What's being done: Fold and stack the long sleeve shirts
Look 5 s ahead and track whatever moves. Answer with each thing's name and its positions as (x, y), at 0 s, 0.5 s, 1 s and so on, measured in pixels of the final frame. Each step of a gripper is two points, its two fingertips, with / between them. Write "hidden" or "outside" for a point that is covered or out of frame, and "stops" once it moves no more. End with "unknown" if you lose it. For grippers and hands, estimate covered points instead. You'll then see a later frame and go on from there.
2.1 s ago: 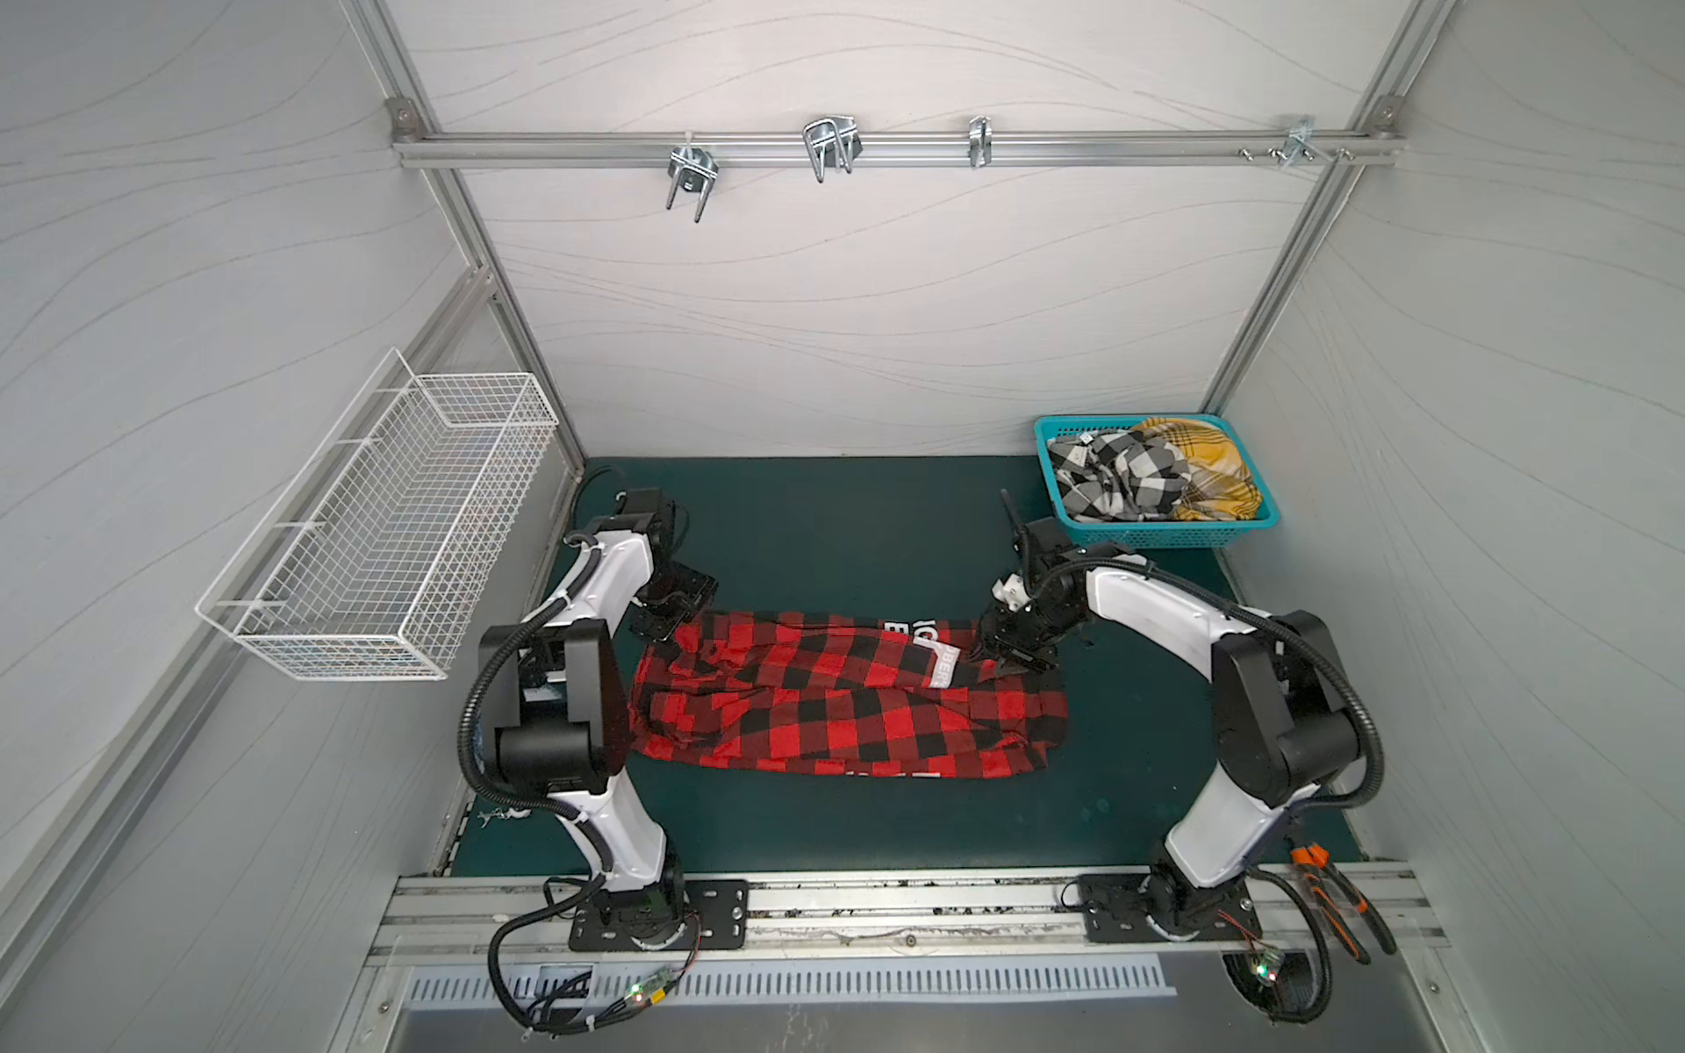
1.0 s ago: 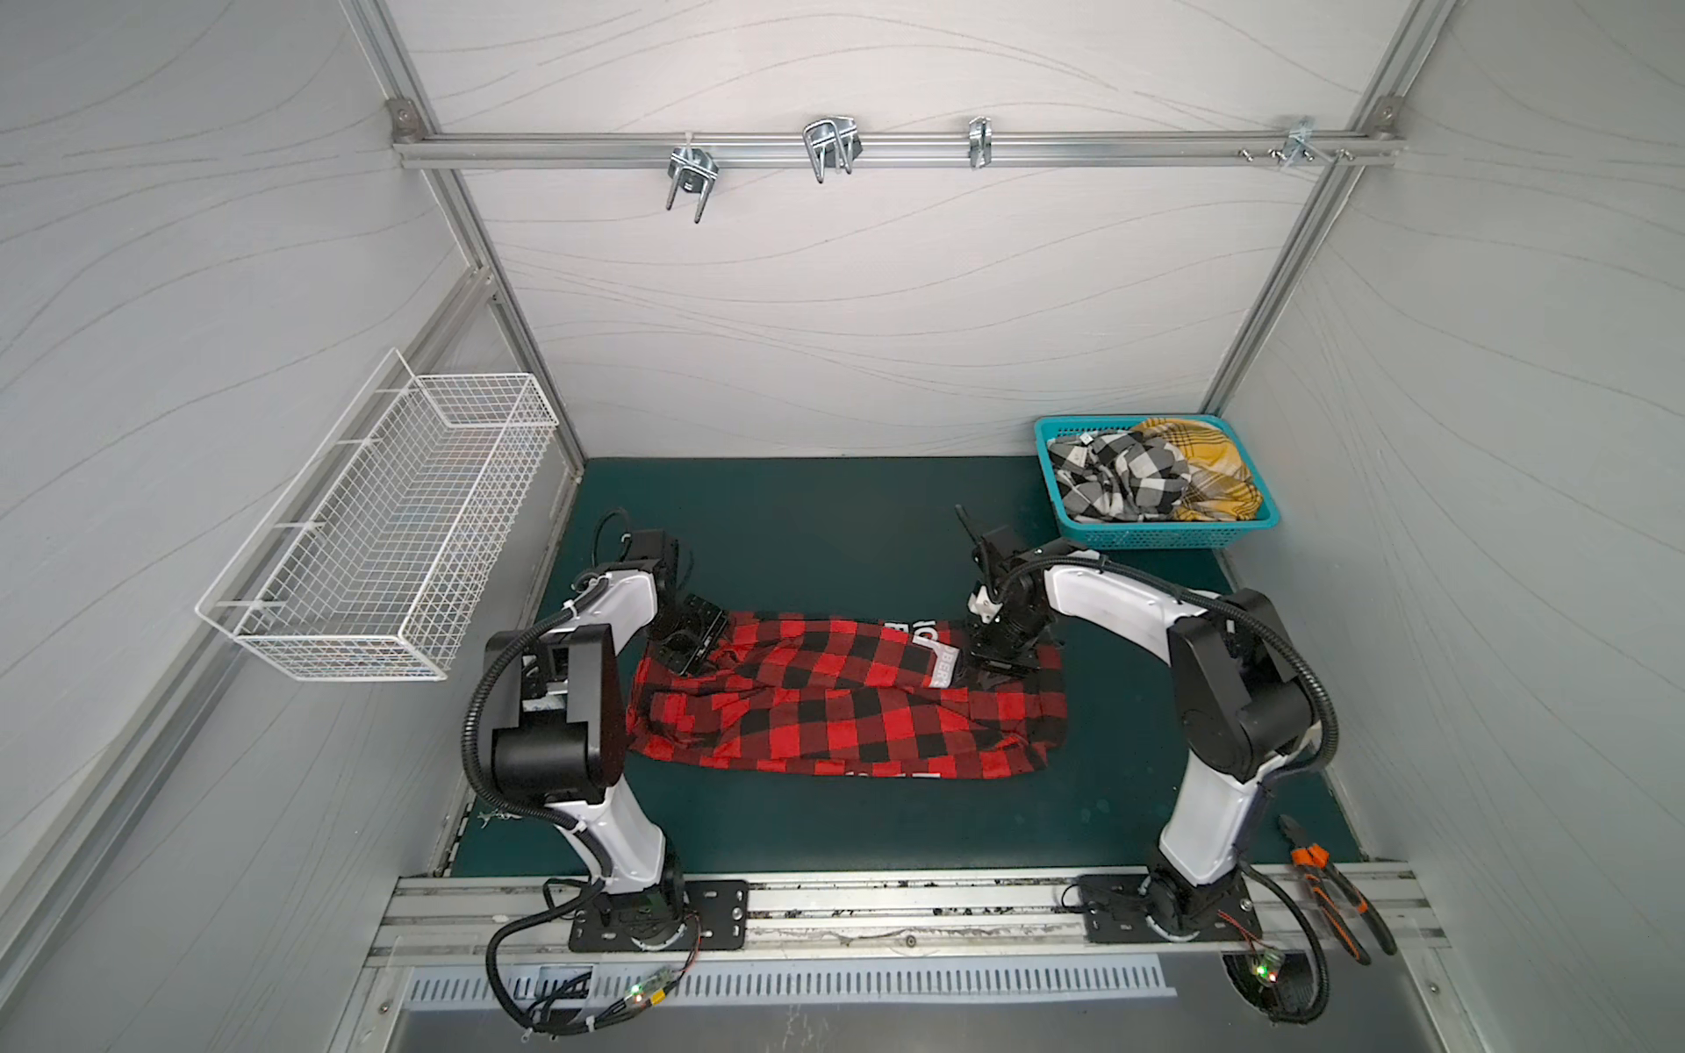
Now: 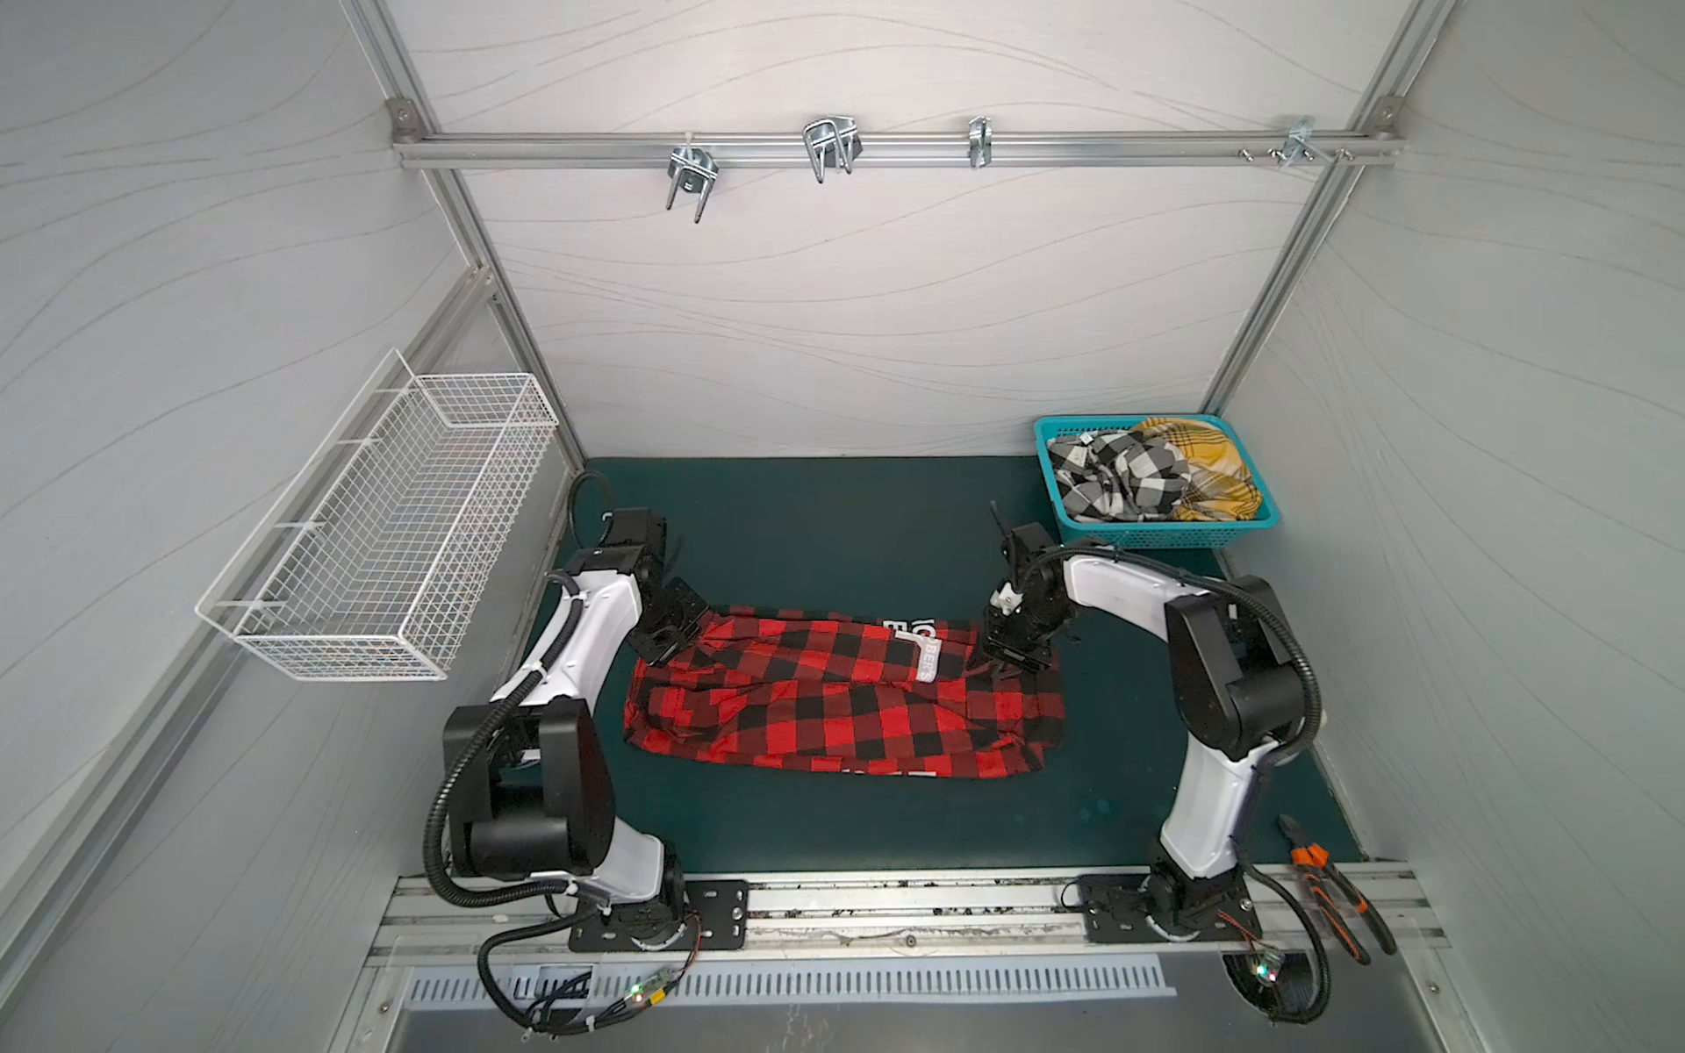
red and black plaid shirt: (845, 692) (841, 692) (844, 669) (849, 637) (855, 616) (866, 613) stops
left gripper: (666, 655)/(687, 642) (664, 641)/(687, 628) (691, 649)/(716, 632) (728, 666)/(756, 643) (759, 671)/(787, 648) (782, 690)/(809, 667) (798, 698)/(824, 674) (799, 683)/(824, 660) (800, 668)/(824, 646) (798, 675)/(823, 652) (798, 636)/(823, 616)
right gripper: (987, 661)/(1019, 671) (977, 706)/(1013, 721) (968, 693)/(1006, 706) (959, 658)/(1000, 668) (939, 659)/(973, 670) (928, 649)/(961, 661) (922, 650)/(954, 664) (925, 674)/(956, 689) (928, 697)/(957, 715) (929, 707)/(958, 722) (927, 694)/(957, 707)

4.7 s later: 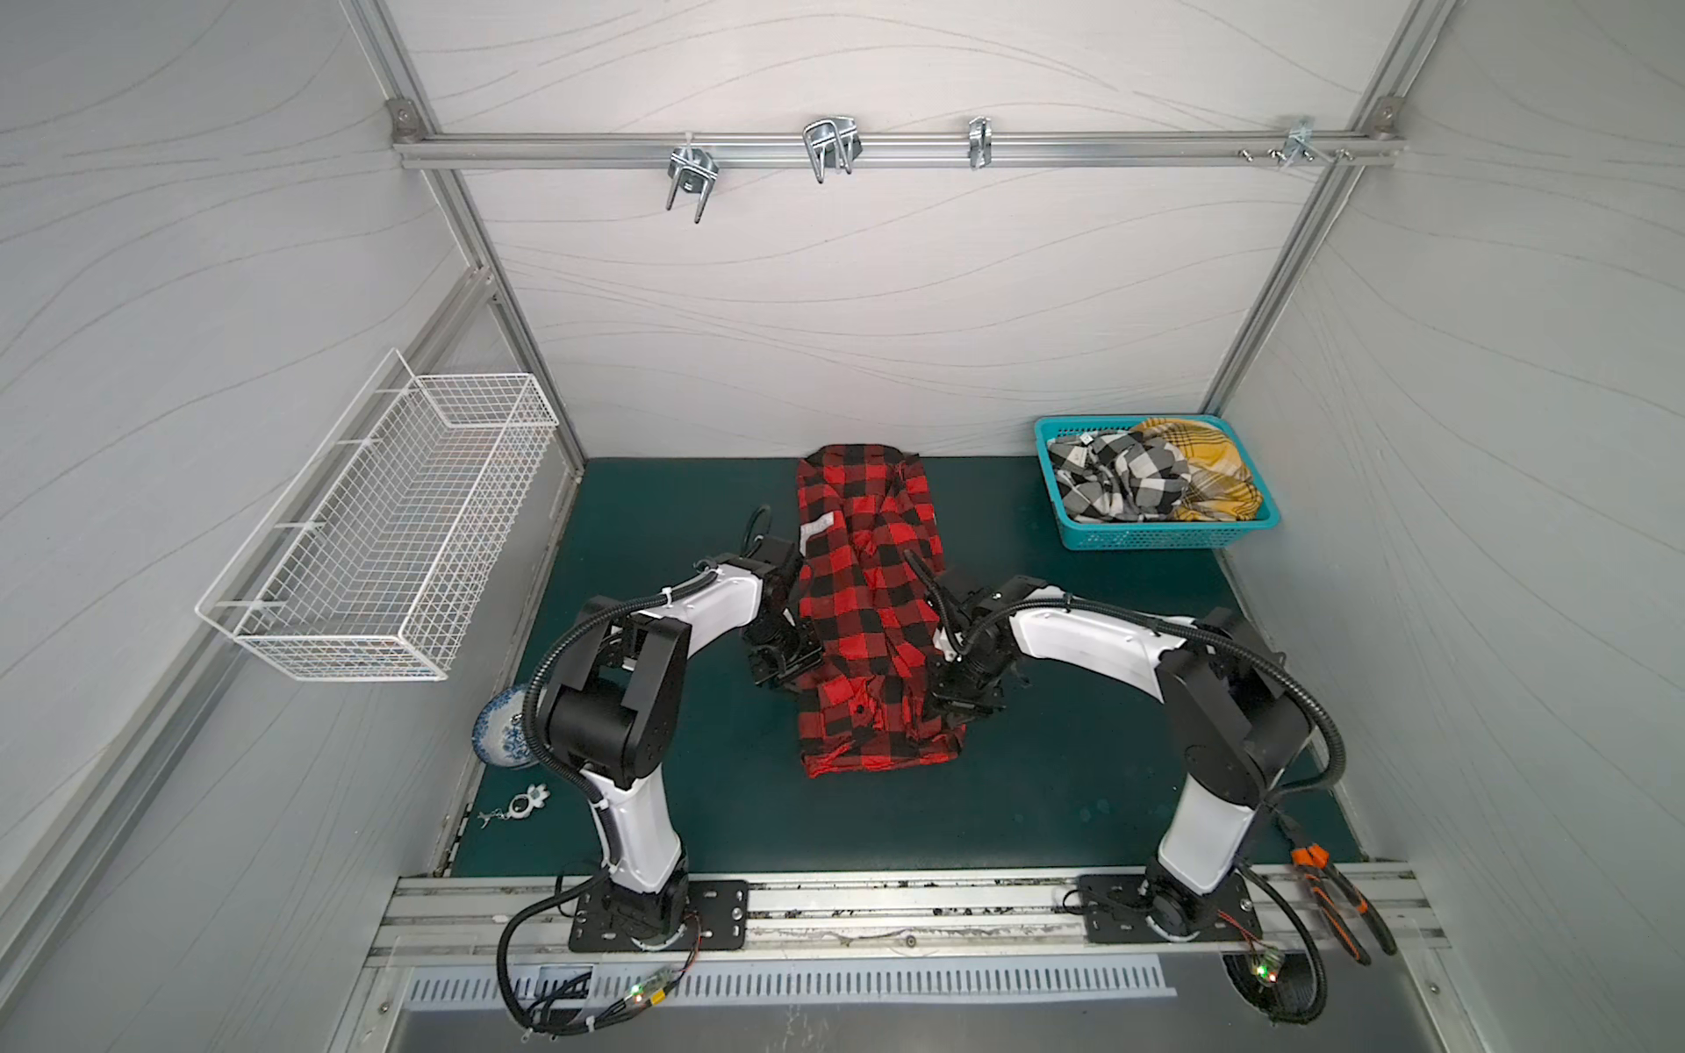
red and black plaid shirt: (874, 611) (874, 611) (874, 611) (890, 634) (899, 645) stops
left gripper: (795, 687)/(821, 663) (800, 592)/(824, 574) (816, 558)/(840, 545) (835, 577)/(861, 563) (850, 583)/(876, 570) (816, 671)/(845, 645) (782, 761)/(813, 722) (798, 779)/(829, 740) (814, 782)/(837, 745) (832, 782)/(842, 761) (819, 792)/(832, 766)
right gripper: (929, 706)/(958, 719) (924, 684)/(956, 698) (922, 679)/(953, 692) (927, 679)/(958, 692) (933, 684)/(965, 699) (965, 711)/(995, 737) (994, 738)/(1022, 774) (985, 745)/(1011, 779) (977, 750)/(1001, 779) stops

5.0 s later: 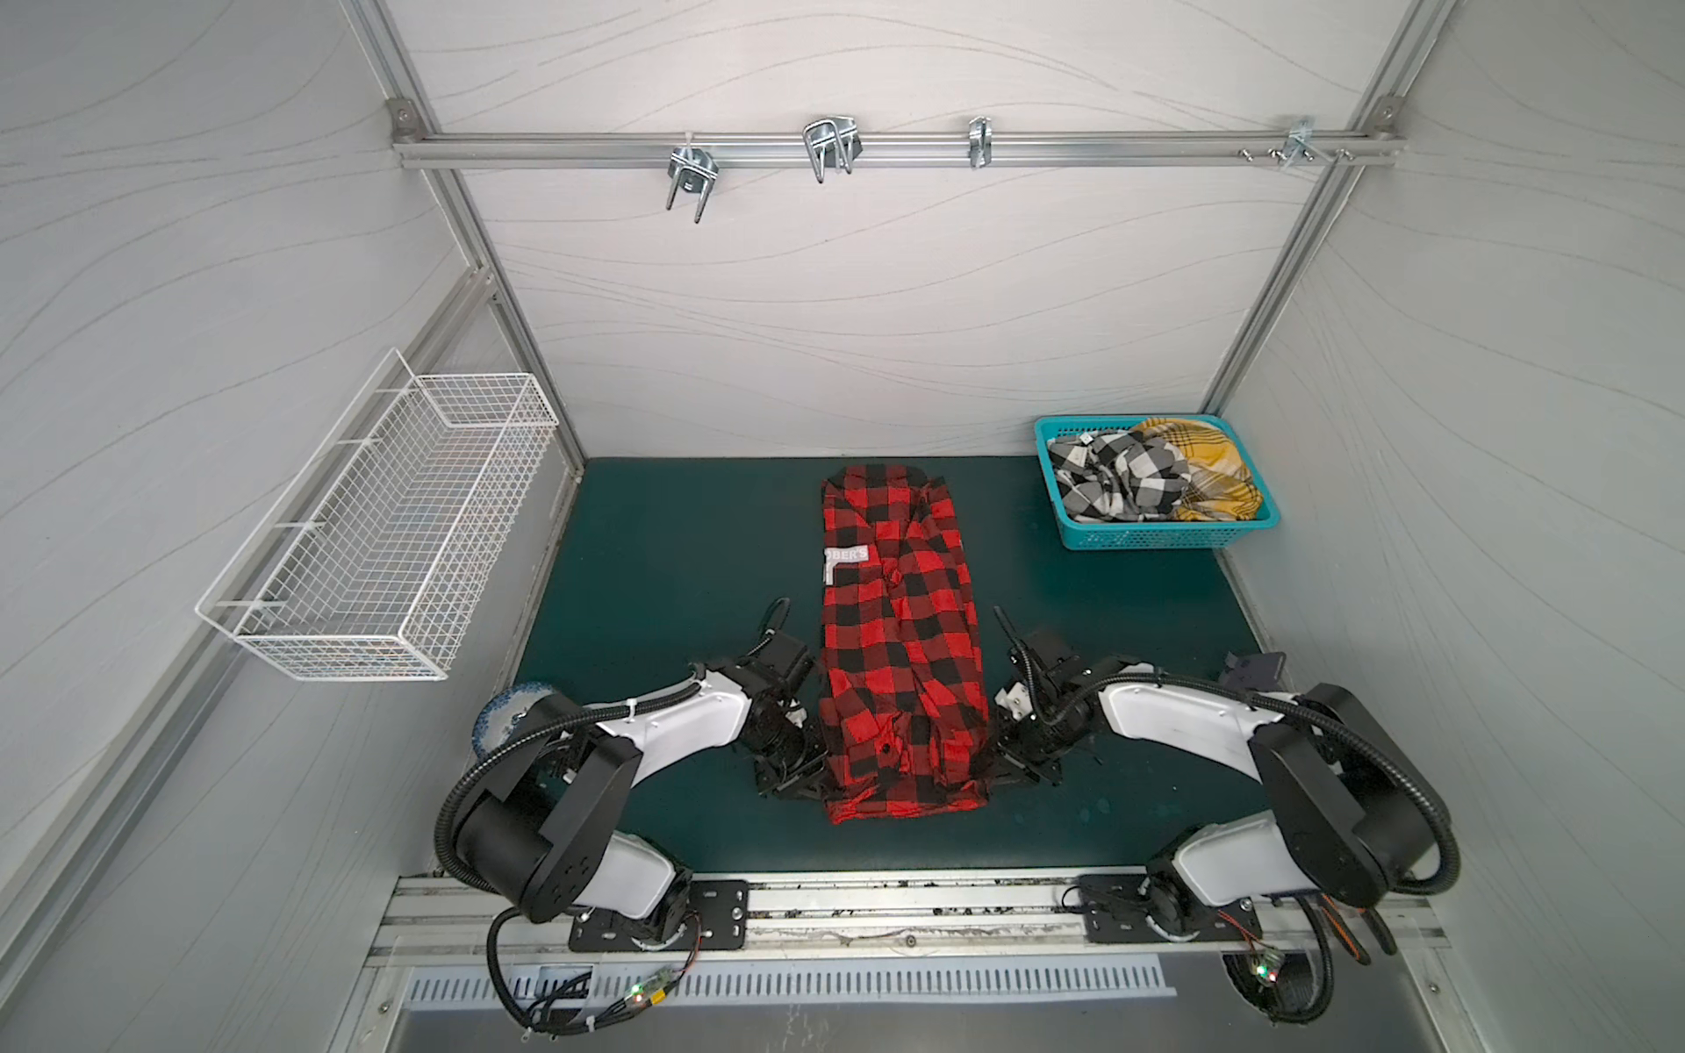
red and black plaid shirt: (900, 648) (900, 648) (905, 657) (907, 633) (906, 584) (907, 571) (902, 578) (882, 607) (864, 634) (865, 633) (869, 619)
left gripper: (819, 792)/(832, 766) (821, 792)/(832, 768) (820, 795)/(831, 776) (828, 738)/(838, 725) (831, 610)/(842, 599) (867, 568)/(884, 555) (885, 605)/(907, 595) (836, 627)/(858, 611) (791, 625)/(812, 601) (800, 624)/(818, 605) (794, 605)/(805, 594)
right gripper: (974, 763)/(990, 779) (974, 763)/(988, 779) (989, 771)/(1002, 785) (990, 722)/(1003, 734) (972, 594)/(985, 605) (971, 551)/(989, 566) (963, 589)/(986, 606) (941, 631)/(964, 648) (922, 648)/(944, 664) (920, 636)/(937, 648) (918, 599)/(934, 610)

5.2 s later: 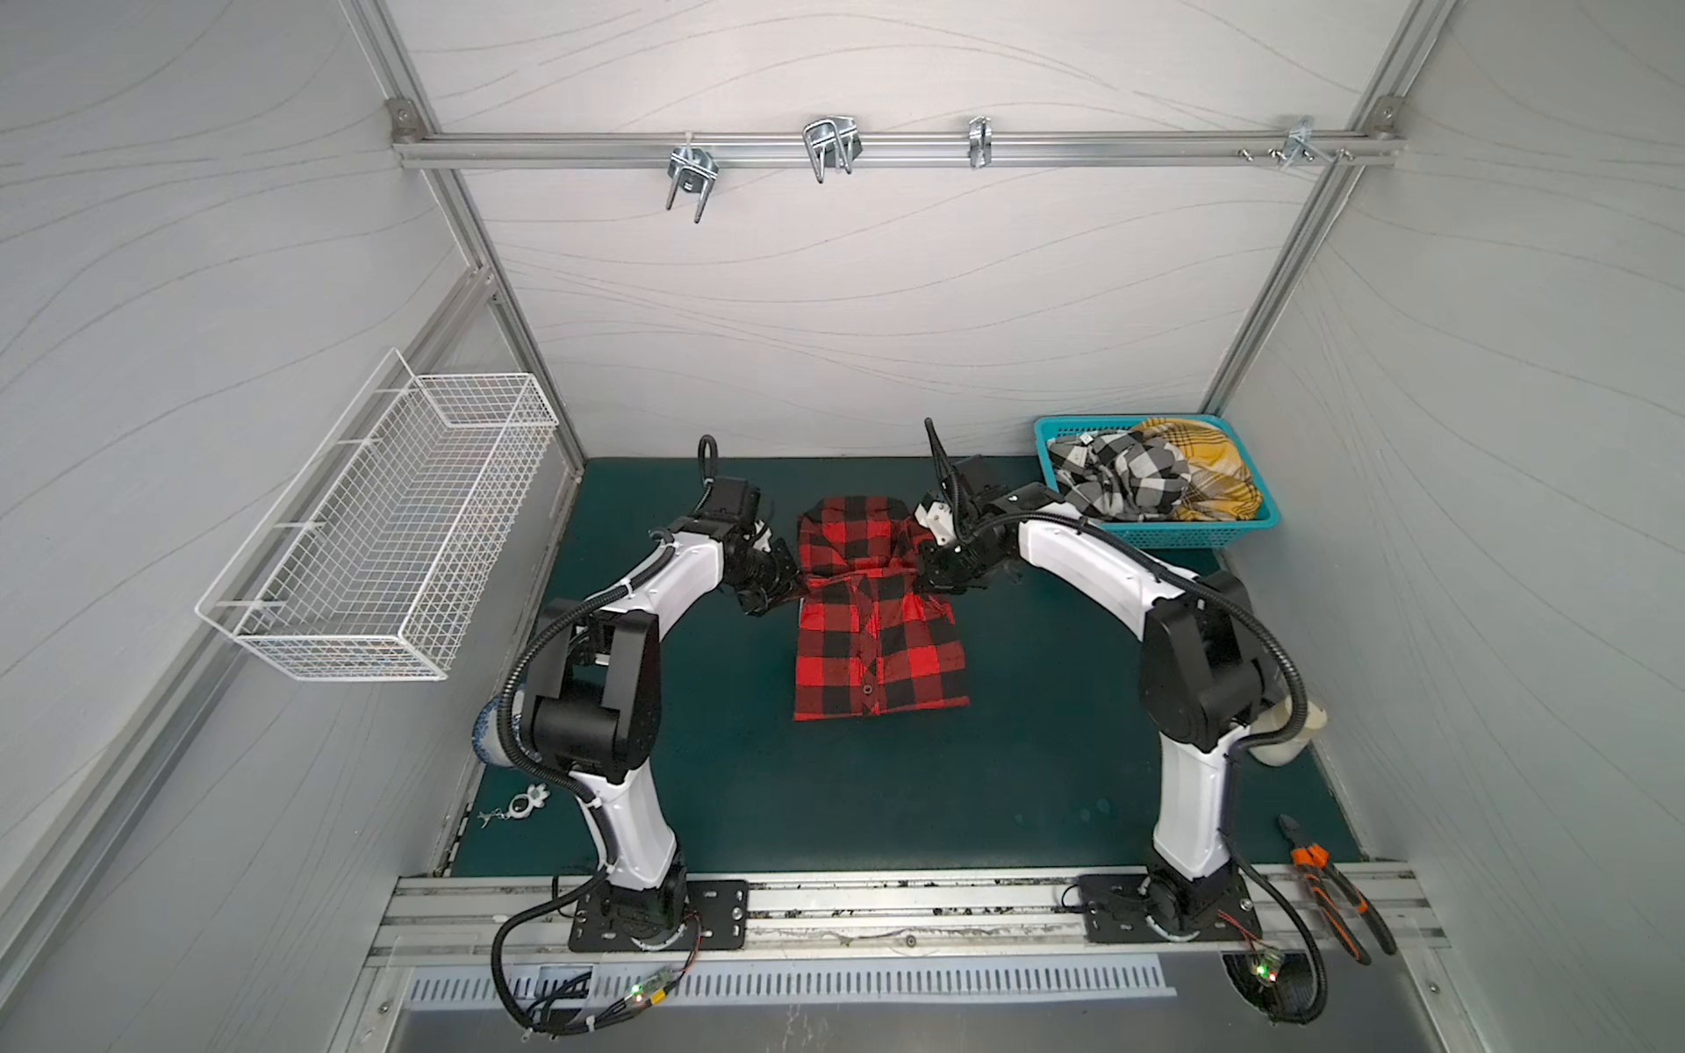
red and black plaid shirt: (871, 611) (871, 600) (871, 600) (871, 600) (869, 603) (866, 603) (853, 603) (838, 606) (827, 608) (829, 608) (862, 652)
left gripper: (787, 595)/(798, 584) (779, 584)/(795, 569) (829, 614)/(857, 598) (817, 636)/(844, 625) (814, 637)/(840, 627) (827, 571)/(856, 558) (808, 595)/(837, 579) (802, 611)/(833, 595) (795, 622)/(826, 606) (783, 611)/(810, 597) (796, 629)/(824, 618)
right gripper: (916, 579)/(932, 590) (927, 553)/(948, 566) (937, 590)/(963, 603) (923, 585)/(944, 596) (900, 545)/(924, 555) (937, 563)/(966, 577) (911, 608)/(937, 621) (905, 596)/(934, 608) (896, 588)/(928, 598) (876, 591)/(905, 601) (907, 636)/(936, 648)

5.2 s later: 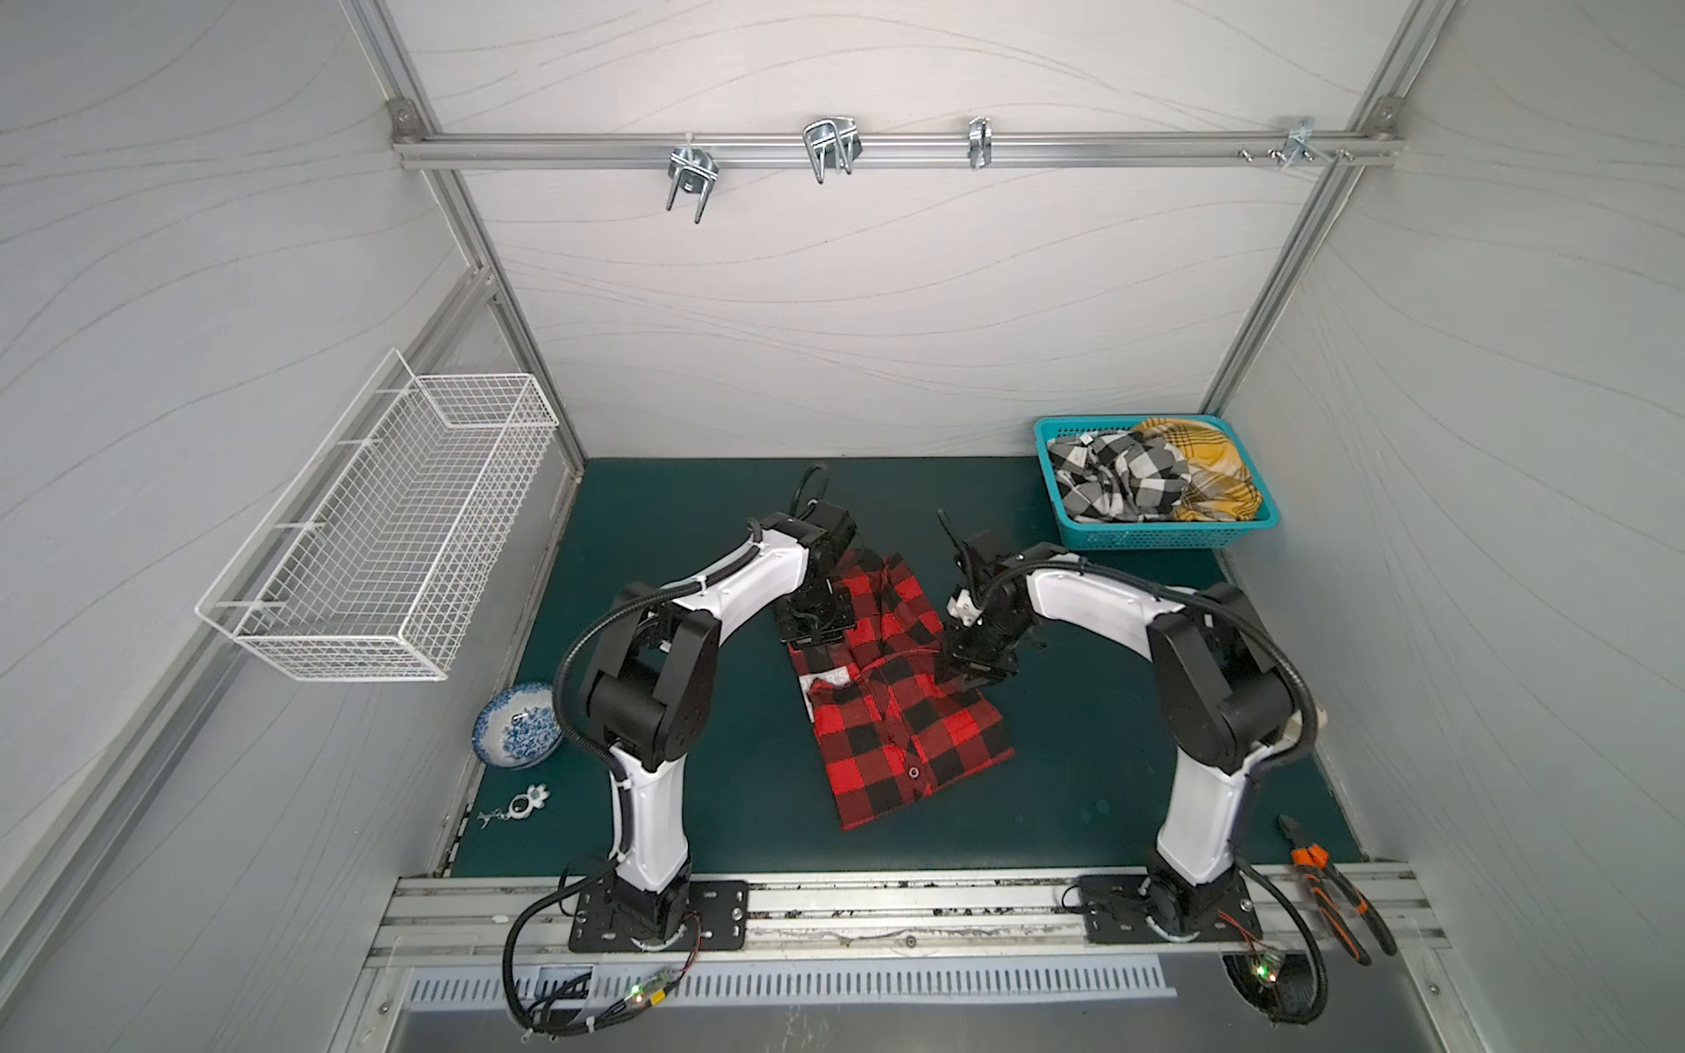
red and black plaid shirt: (890, 690) (890, 681) (879, 664) (870, 652) (866, 639) (862, 634) (860, 648) (858, 661) (858, 661) (867, 662) (877, 663)
left gripper: (814, 650)/(842, 640) (800, 688)/(832, 673) (792, 677)/(823, 663) (785, 649)/(817, 636) (811, 668)/(842, 655) (822, 686)/(853, 672) (806, 690)/(838, 674) (767, 715)/(798, 688) (718, 764)/(749, 721) (742, 772)/(776, 734) (755, 791)/(788, 751)
right gripper: (943, 674)/(972, 687) (913, 649)/(942, 663) (917, 647)/(948, 660) (894, 688)/(928, 697) (911, 667)/(940, 677) (924, 664)/(952, 674) (930, 688)/(959, 698) (943, 715)/(974, 729) (951, 746)/(988, 768) (957, 740)/(994, 767) (969, 745)/(1006, 771)

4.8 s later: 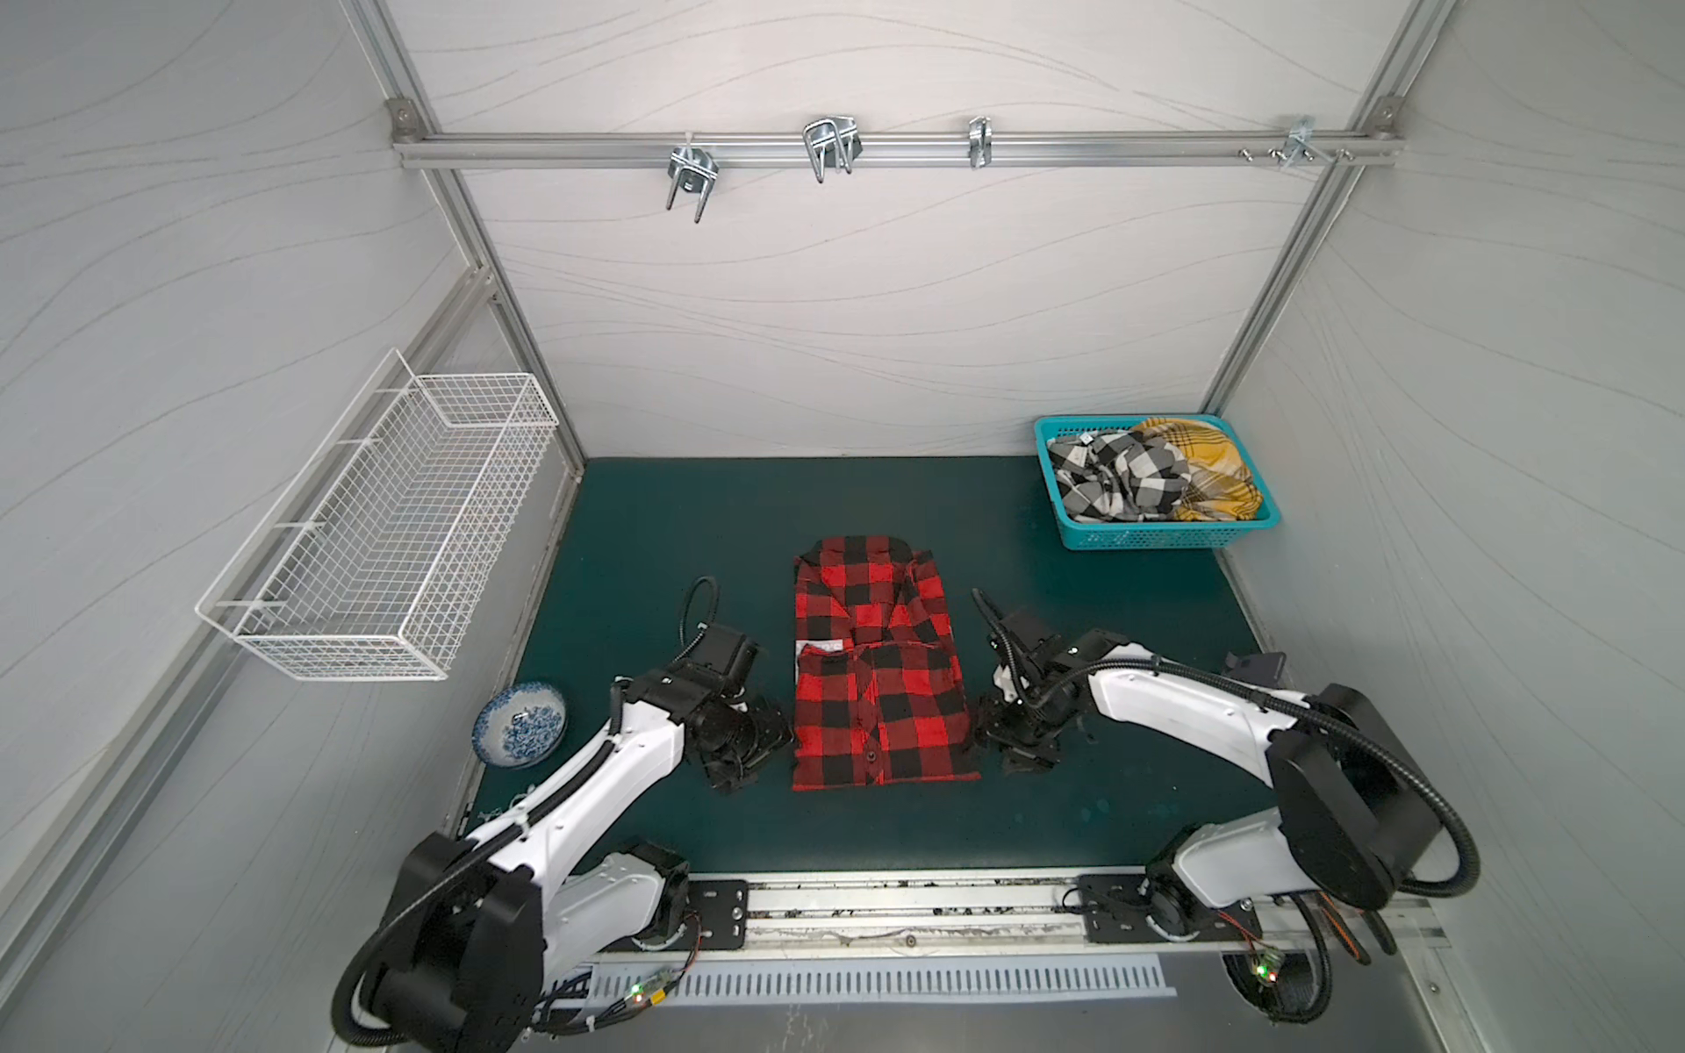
left gripper: (750, 779)/(787, 740) (761, 806)/(790, 763) (762, 802)/(791, 759) (763, 799)/(792, 755) (774, 800)/(800, 758) (771, 745)/(808, 706) (769, 769)/(800, 724) (767, 792)/(796, 749) (780, 796)/(805, 761) (794, 786)/(807, 769) (787, 779)/(802, 758)

